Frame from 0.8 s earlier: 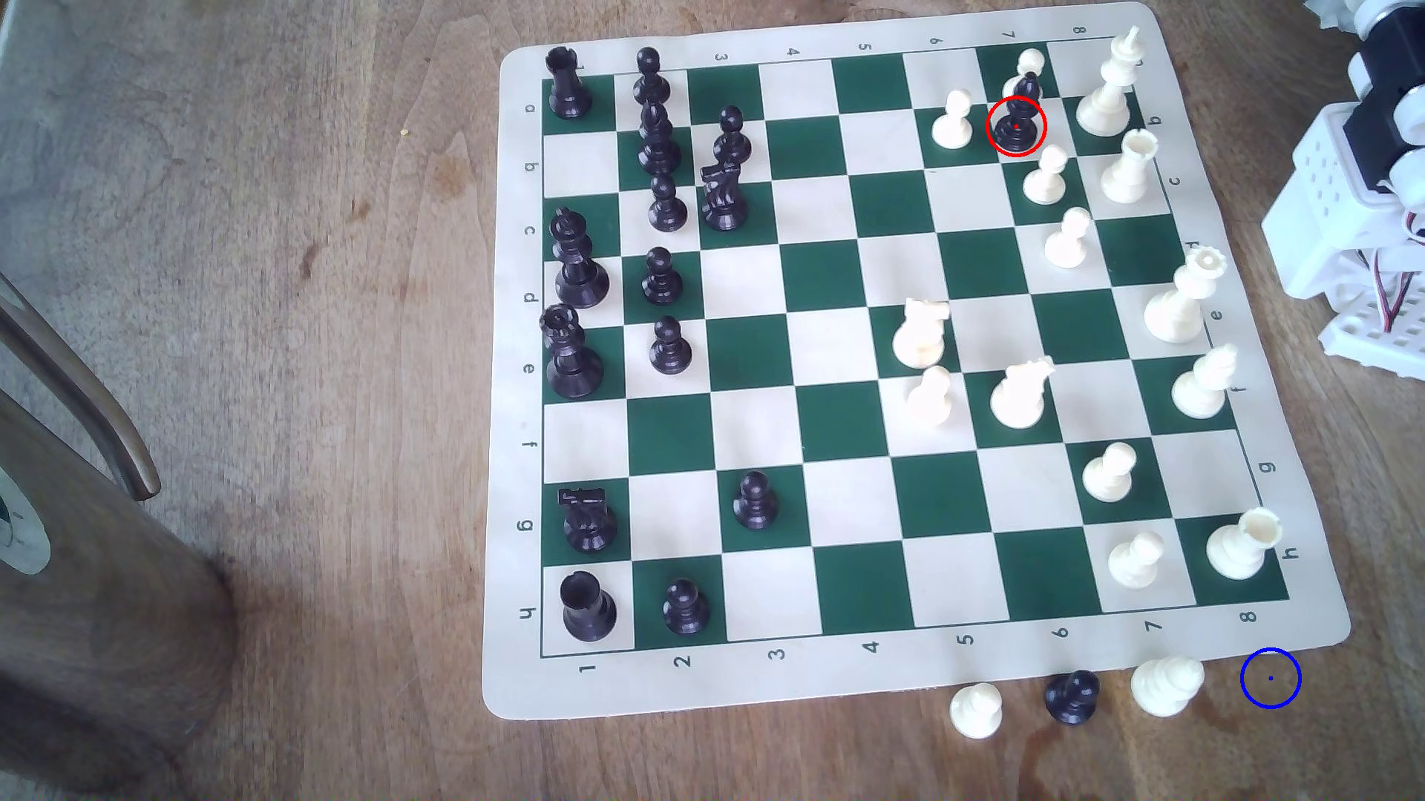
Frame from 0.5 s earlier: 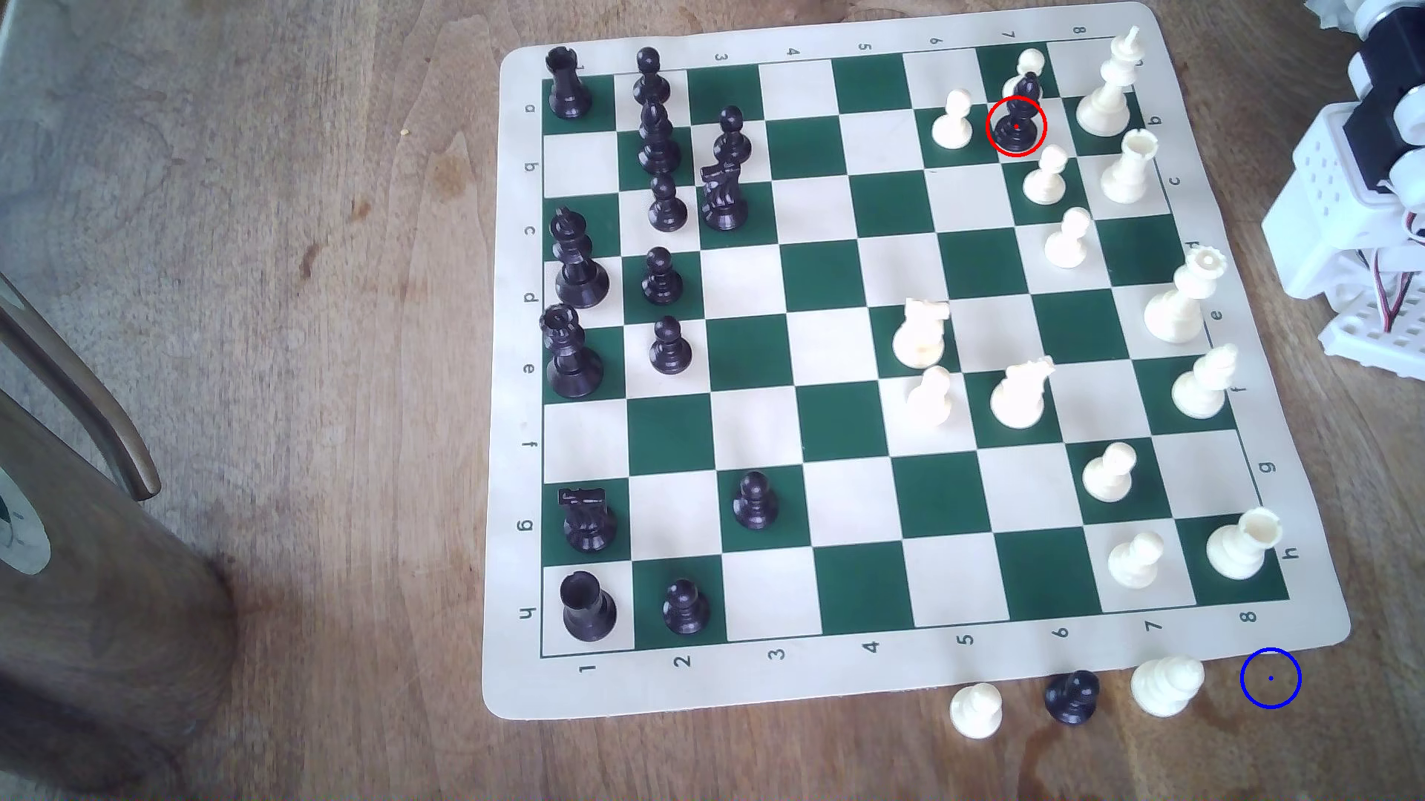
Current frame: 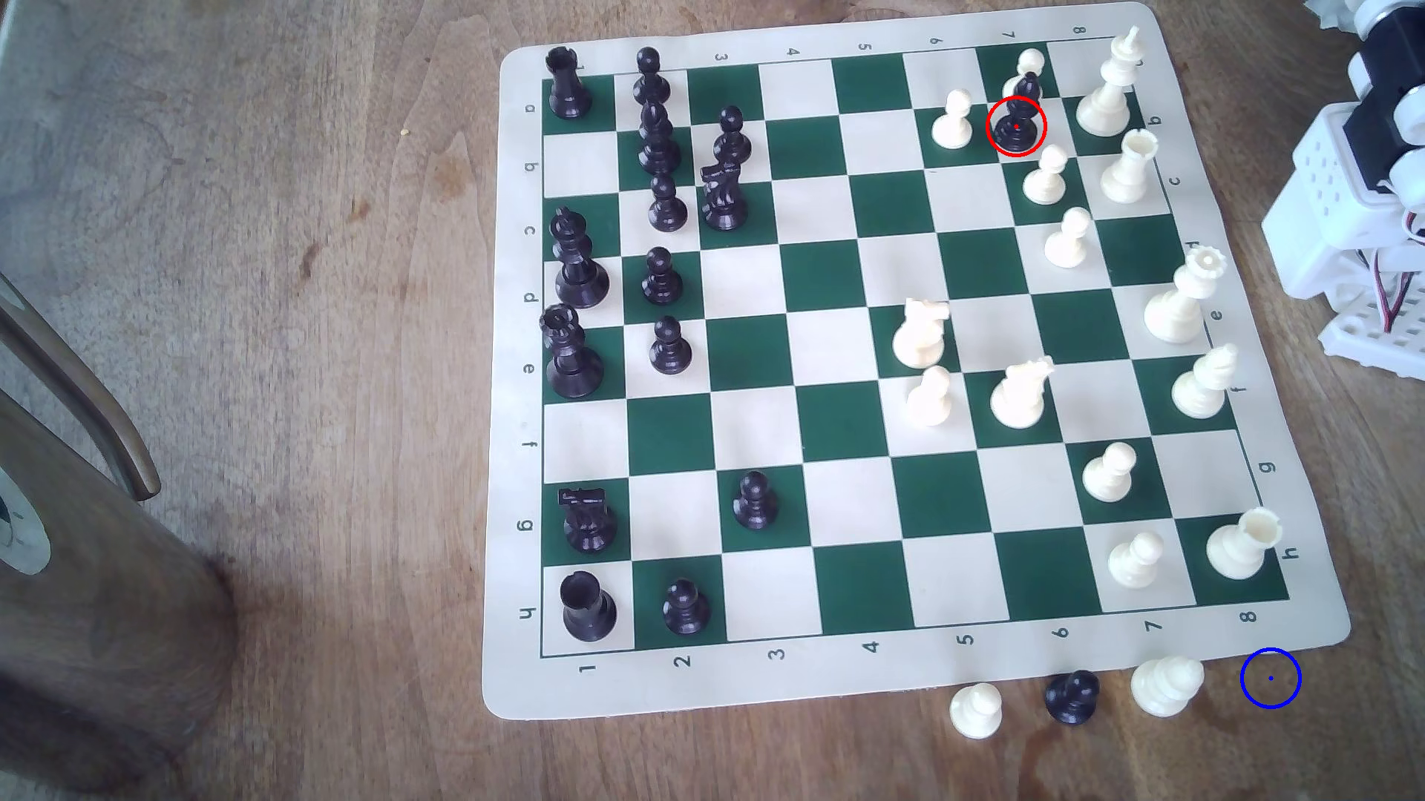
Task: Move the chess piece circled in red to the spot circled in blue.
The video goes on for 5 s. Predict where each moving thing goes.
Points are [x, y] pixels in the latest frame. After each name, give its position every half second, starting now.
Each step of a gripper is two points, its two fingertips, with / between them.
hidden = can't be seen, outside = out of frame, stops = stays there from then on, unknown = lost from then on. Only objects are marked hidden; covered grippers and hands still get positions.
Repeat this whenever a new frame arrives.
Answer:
black bishop: [1018, 116] [1018, 116] [1018, 116] [1018, 116] [1018, 116] [1018, 116] [1018, 116] [1016, 114] [1055, 187] [1122, 309] [1176, 407]
gripper: outside outside outside [1028, 50]/[1057, 28] [1037, 105]/[1062, 83] [1018, 132]/[1041, 110] [999, 126]/[1018, 104] [989, 109]/[1006, 90] [1014, 117]/[1024, 105] [1041, 96]/[1047, 81] [1215, 490]/[1198, 469]

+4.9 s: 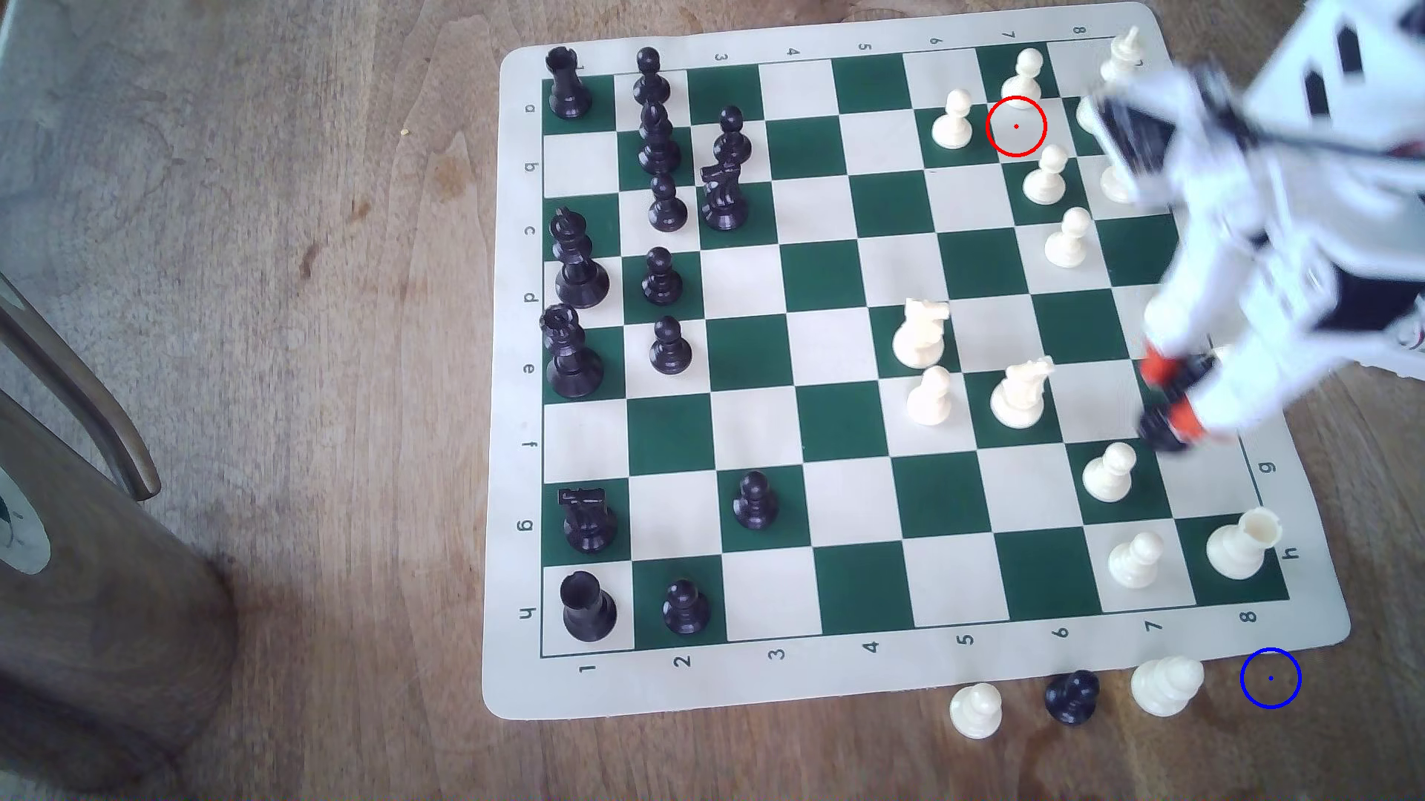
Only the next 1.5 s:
gripper: [1187, 440]/[1172, 419] [1262, 655]/[1242, 635] [1301, 714]/[1279, 695] [1278, 701]/[1245, 673]

